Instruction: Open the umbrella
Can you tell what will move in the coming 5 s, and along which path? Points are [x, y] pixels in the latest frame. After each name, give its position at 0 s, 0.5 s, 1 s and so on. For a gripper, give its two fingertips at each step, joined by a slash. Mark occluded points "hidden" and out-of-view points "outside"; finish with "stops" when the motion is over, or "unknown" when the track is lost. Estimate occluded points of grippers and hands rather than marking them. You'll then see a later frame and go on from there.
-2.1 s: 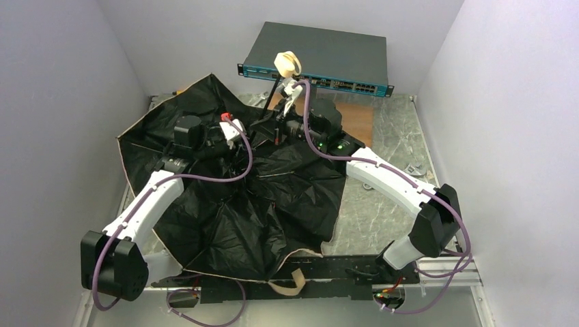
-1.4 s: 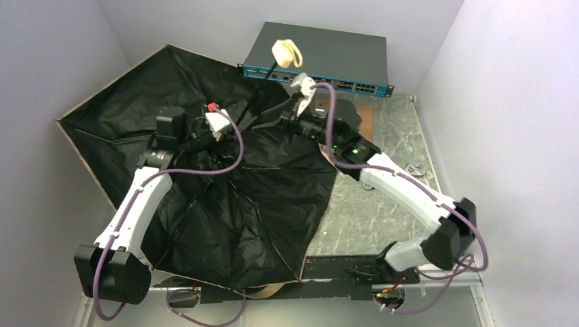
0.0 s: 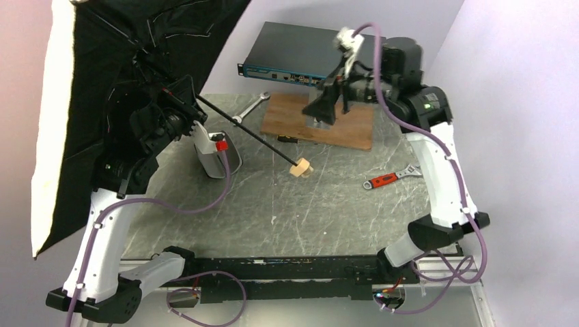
beige umbrella with black lining: [122, 95] [129, 95] [132, 94] [150, 91] [147, 87] [108, 104] [128, 99] [145, 98] [147, 102] [130, 109] [119, 119]
robot's left gripper: [189, 80]/[188, 81] [194, 80]/[193, 81] [193, 79]/[192, 80] [202, 80]/[201, 81] [195, 75]/[194, 76] [167, 79]/[167, 80] [177, 88]/[176, 89] [188, 94]/[187, 96] [162, 74]/[161, 78] [150, 67]/[149, 71] [131, 59]/[128, 70]
robot's right gripper: [302, 110]/[316, 88] [273, 169]/[280, 147] [276, 171]/[278, 166] [280, 169]/[281, 168] [272, 163]/[275, 155] [259, 156]/[266, 134] [270, 169]/[271, 166] [276, 174]/[276, 173] [264, 162]/[264, 160] [257, 152]/[258, 150] [247, 154]/[248, 152]

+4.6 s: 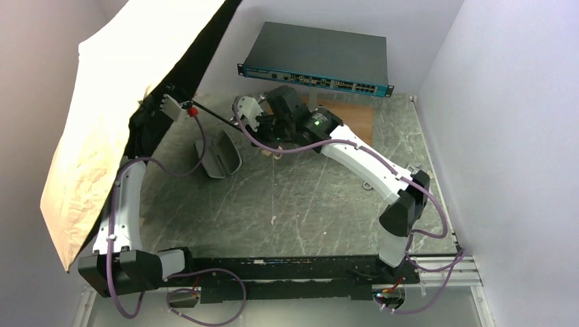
beige umbrella with black lining: [125, 110] [117, 123] [107, 129] [145, 88] [178, 88] [185, 123] [185, 127] [185, 125] [152, 78] [163, 76] [175, 97]
robot's left gripper: [142, 57]/[141, 61] [134, 70]/[131, 84] [180, 112]/[177, 130] [197, 152]/[204, 175] [206, 176]/[214, 201] [206, 185]/[214, 208] [207, 194]/[214, 218] [207, 195]/[214, 219] [206, 190]/[214, 214] [206, 189]/[214, 213] [206, 182]/[213, 208]
robot's right gripper: [253, 146]/[254, 144] [243, 162]/[244, 161] [227, 165]/[227, 164] [223, 157]/[224, 156] [218, 157]/[228, 149] [222, 142]/[223, 141] [234, 174]/[242, 162] [229, 174]/[230, 173] [222, 134]/[223, 134] [239, 124]/[240, 123] [244, 140]/[251, 133]

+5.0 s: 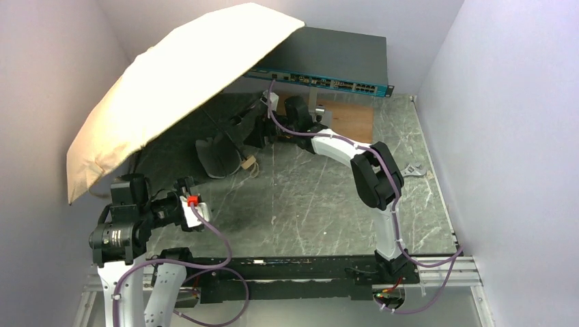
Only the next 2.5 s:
beige umbrella with black lining: [176, 99] [198, 118] [215, 134] [207, 130] [203, 130] [208, 136]
robot's left gripper: [206, 181]/[213, 209] [208, 199]/[212, 231] [202, 222]/[208, 252] [164, 215]/[188, 240] [153, 213]/[178, 234] [153, 218]/[173, 241]
robot's right gripper: [244, 142]/[252, 134] [255, 151]/[268, 137] [293, 179]/[307, 161] [314, 181]/[332, 160] [334, 184]/[355, 161] [337, 191]/[357, 167]

